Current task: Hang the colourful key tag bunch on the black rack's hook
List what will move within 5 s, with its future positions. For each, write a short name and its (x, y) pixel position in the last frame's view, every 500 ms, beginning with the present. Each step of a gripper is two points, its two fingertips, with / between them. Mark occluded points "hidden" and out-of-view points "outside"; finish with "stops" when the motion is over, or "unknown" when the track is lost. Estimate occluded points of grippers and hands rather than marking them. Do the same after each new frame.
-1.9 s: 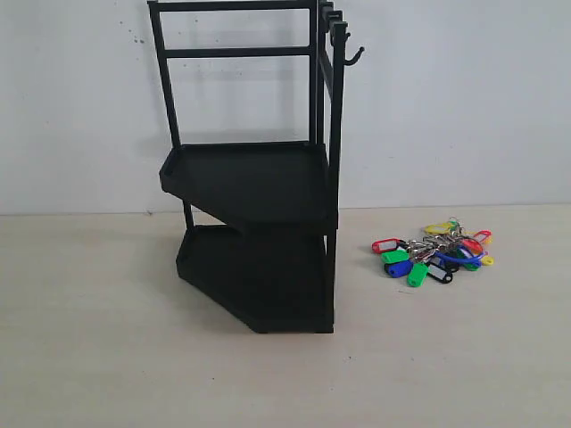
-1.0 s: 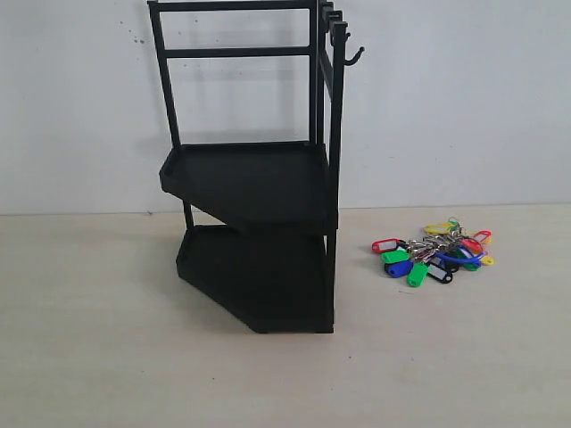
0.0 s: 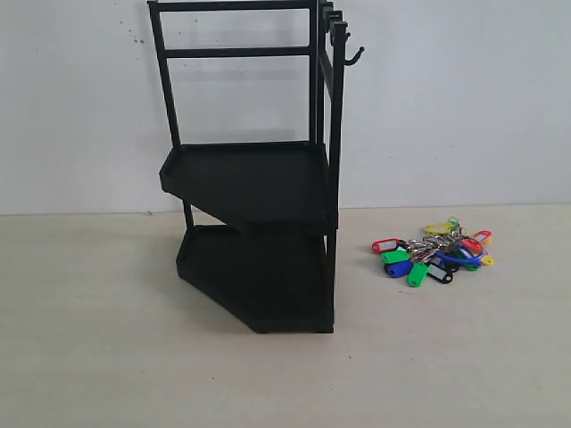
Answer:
robot's right gripper: outside outside outside (539, 259)/(539, 259) (507, 271)/(507, 271) (479, 256)/(479, 256) (471, 268)/(471, 232) (464, 263)/(464, 230) (462, 270)/(461, 237) (462, 265)/(462, 261) (463, 234)/(464, 231)

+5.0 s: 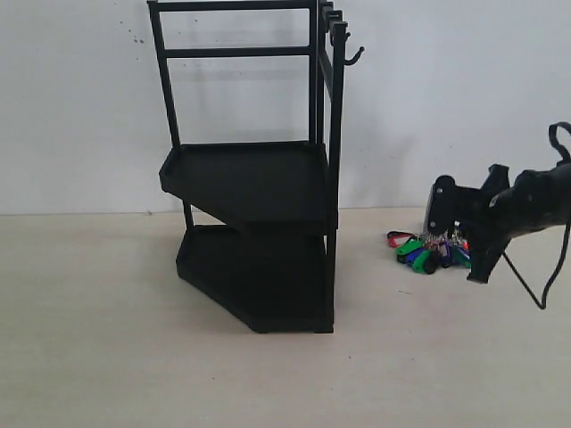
colourful key tag bunch: (434, 245) (450, 205) (438, 196) (428, 186) (420, 173) (439, 153) (459, 133) (462, 124) (443, 137) (429, 142) (385, 129)
robot's right gripper: (463, 234)/(464, 231) (472, 173)/(475, 171) (519, 156)/(523, 157) (471, 136)/(473, 137) (463, 109)/(465, 110) (494, 52)/(498, 53) (486, 58)/(491, 57) (496, 50)/(500, 50) (464, 73)/(468, 72) (459, 67)/(464, 66) (409, 50)/(413, 49)

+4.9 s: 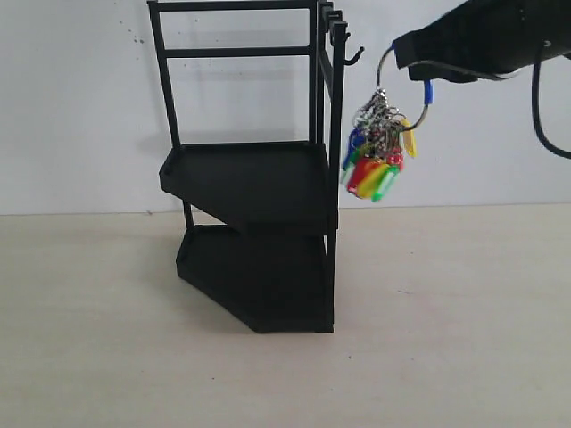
colourful key tag bunch: (385, 130) (388, 123) (389, 118) (386, 123) (380, 116) (370, 112) (363, 131) (342, 140) (342, 138) (343, 138) (346, 140)
robot's right gripper: (410, 62)/(414, 61) (422, 72)/(426, 71) (402, 43)/(407, 41) (379, 54)/(384, 53) (385, 59)/(389, 57) (375, 41)/(380, 40) (374, 62)/(378, 61) (363, 62)/(399, 48) (564, 17)/(565, 17) outside outside

